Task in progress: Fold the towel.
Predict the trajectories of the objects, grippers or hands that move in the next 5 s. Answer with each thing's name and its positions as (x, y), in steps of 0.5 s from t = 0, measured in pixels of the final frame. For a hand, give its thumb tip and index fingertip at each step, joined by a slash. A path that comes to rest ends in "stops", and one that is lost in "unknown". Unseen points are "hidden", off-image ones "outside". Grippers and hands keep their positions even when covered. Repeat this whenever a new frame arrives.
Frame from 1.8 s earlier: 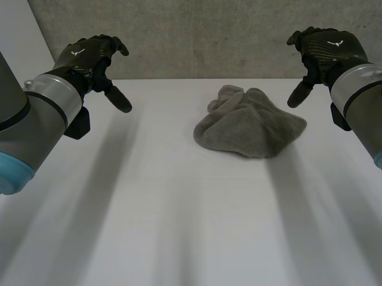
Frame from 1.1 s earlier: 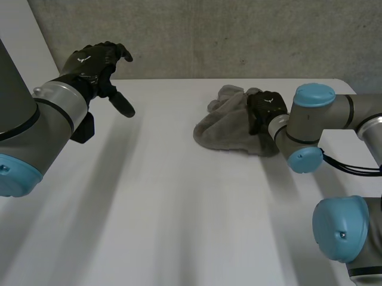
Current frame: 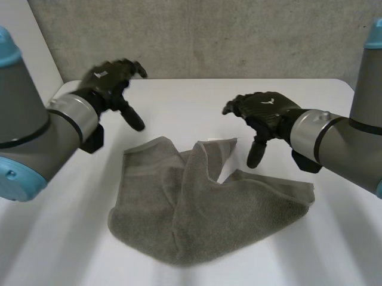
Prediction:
grey towel: (200, 204) (200, 204) (200, 206) (200, 208) (201, 209) (202, 206) (212, 48) (212, 50) (209, 101) (205, 152) (205, 167)
left hand: (141, 128)/(145, 76) (158, 176)/(179, 129) (174, 174)/(192, 141) (191, 171)/(206, 153) (196, 170)/(210, 154) (207, 165)/(219, 152) outside outside outside (115, 181)/(118, 156) (120, 196)/(124, 172)
right hand: (251, 166)/(224, 113) (255, 211)/(230, 164) (263, 219)/(239, 179) (271, 226)/(248, 194) (281, 233)/(253, 201) (277, 223)/(255, 195) outside outside outside (298, 182)/(285, 164) (297, 184)/(284, 166)

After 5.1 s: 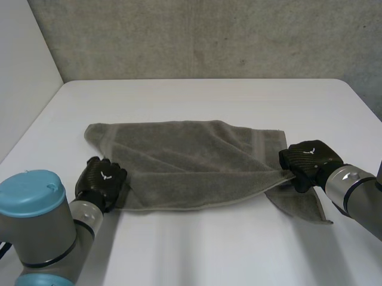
grey towel: (205, 168) (202, 168) (199, 168) (197, 164) (196, 155) (190, 152) (187, 155) (186, 159) (185, 159) (239, 164) (208, 166)
left hand: (121, 200)/(125, 176) (111, 191)/(116, 169) (101, 182)/(107, 161) (87, 171)/(94, 147) (64, 146)/(71, 122) (85, 130)/(90, 111) (85, 139)/(89, 107) (81, 153)/(84, 107) (87, 169)/(91, 123) (84, 169)/(88, 121) (86, 170)/(91, 122)
right hand: (297, 184)/(284, 166) (296, 192)/(282, 174) (295, 201)/(280, 182) (298, 197)/(285, 177) (308, 148)/(295, 133) (287, 135)/(272, 118) (283, 155)/(266, 127) (287, 176)/(269, 141) (297, 180)/(285, 165) (367, 121)/(353, 102) (233, 159)/(210, 126)

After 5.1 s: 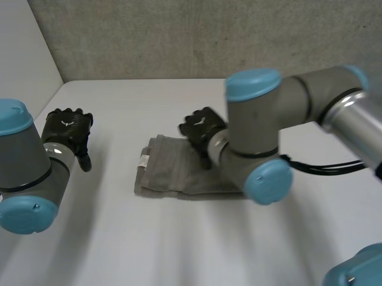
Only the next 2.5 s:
grey towel: (202, 166) (202, 166) (205, 166) (199, 168) (192, 169) (189, 170)
left hand: (87, 170)/(91, 122) (108, 169)/(116, 121) (112, 170)/(120, 121) (131, 165)/(139, 117) (151, 161)/(158, 113) (162, 158)/(169, 111)
right hand: (207, 167)/(181, 131) (269, 191)/(252, 162) (270, 181)/(258, 163) (253, 175)/(240, 146) (236, 170)/(222, 130) (226, 166)/(211, 120)

